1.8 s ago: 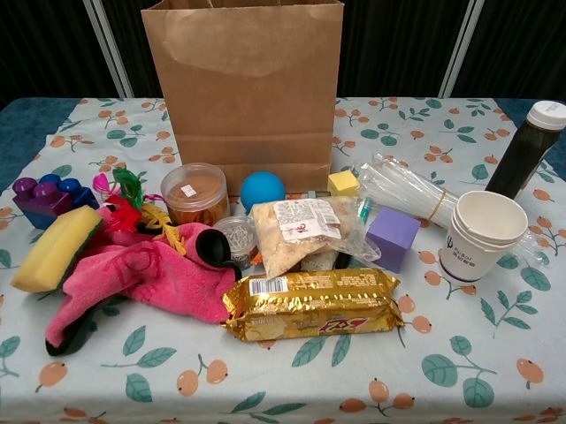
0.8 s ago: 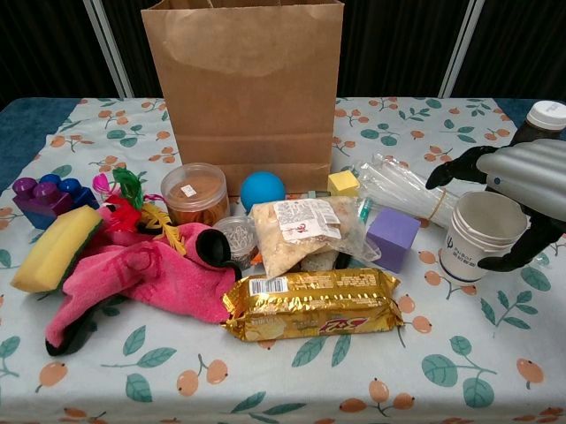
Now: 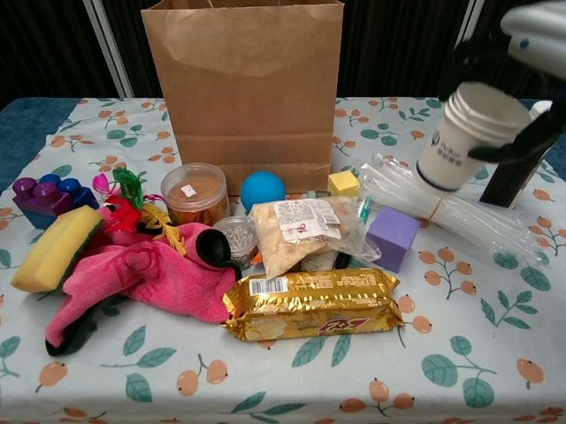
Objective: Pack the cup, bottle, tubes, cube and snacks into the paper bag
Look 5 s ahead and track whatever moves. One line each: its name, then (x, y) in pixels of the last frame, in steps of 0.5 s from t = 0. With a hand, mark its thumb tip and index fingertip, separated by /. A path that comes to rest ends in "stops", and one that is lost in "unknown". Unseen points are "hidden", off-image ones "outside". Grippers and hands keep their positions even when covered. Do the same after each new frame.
stack of white paper cups: (470, 138) hidden (274, 2) hidden hidden hidden hidden hidden hidden hidden hidden
dark bottle with white cap: (524, 155) (524, 155) (524, 155) (524, 155) (524, 155) (524, 155) (524, 155) (524, 155) (523, 155) (521, 155) (519, 144)
five-fingered robot hand: (470, 153)/(442, 95) outside outside outside outside outside (561, 161)/(518, 106) (539, 169)/(504, 115) (532, 168)/(506, 126) (529, 168)/(509, 133) (532, 152)/(516, 119)

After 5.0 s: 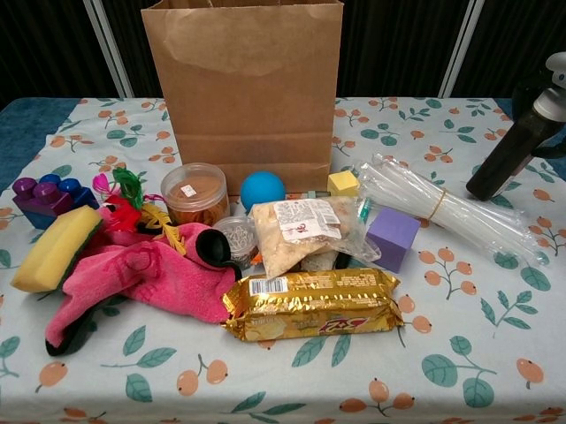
dark bottle with white cap: (519, 144) (505, 82) (482, 13) hidden (249, 2) (248, 3) (248, 4) hidden hidden hidden hidden
five-fingered robot hand: (532, 152)/(516, 119) (535, 135)/(519, 100) outside outside outside outside outside outside outside outside (480, 52)/(513, 0)

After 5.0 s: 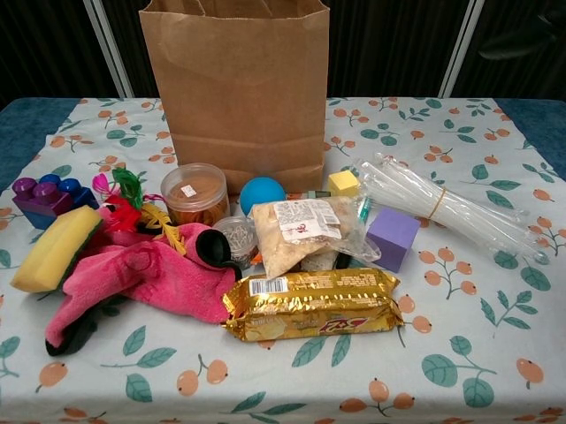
bundle of clear plastic tubes: (447, 208) (447, 208) (447, 208) (449, 209) hidden hidden hidden (270, 4) (210, 22) (195, 26) (195, 26)
five-fingered robot hand: (480, 52)/(513, 0) (508, 153)/(533, 82) (447, 190)/(464, 124) (420, 210)/(430, 170) outside outside outside outside outside outside outside

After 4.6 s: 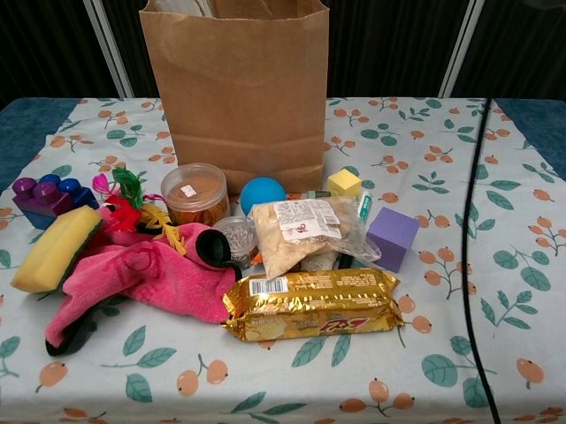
purple cube: (392, 238) (392, 238) (392, 238) (392, 238) (392, 238) (400, 223) hidden hidden hidden hidden hidden
five-fingered robot hand: outside outside (453, 219)/(413, 171) (424, 245)/(382, 195) (412, 259)/(374, 213) (414, 246)/(384, 203) outside outside outside outside (382, 209)/(345, 130)

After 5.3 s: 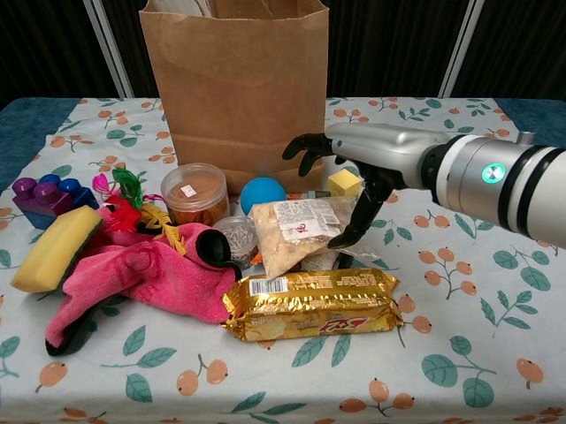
clear snack bag with white label: (308, 232) (309, 232) (314, 183) hidden hidden hidden hidden hidden hidden hidden hidden
five-fingered robot hand: (329, 245)/(284, 157) (302, 257)/(276, 201) (296, 180)/(290, 148) outside outside outside outside outside (432, 277)/(367, 213) (387, 328)/(325, 265) (364, 328)/(310, 266)

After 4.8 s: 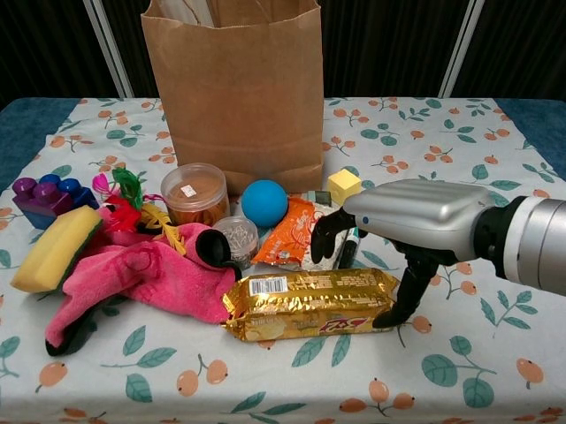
gold foil biscuit pack: (312, 305) (310, 301) (310, 306) (317, 307) (301, 199) hidden hidden (168, 3) (212, 7) hidden hidden
five-fingered robot hand: (374, 324)/(316, 261) (354, 331)/(304, 270) (351, 327)/(302, 264) (342, 325)/(310, 274) (330, 223)/(304, 163) outside outside outside outside outside outside

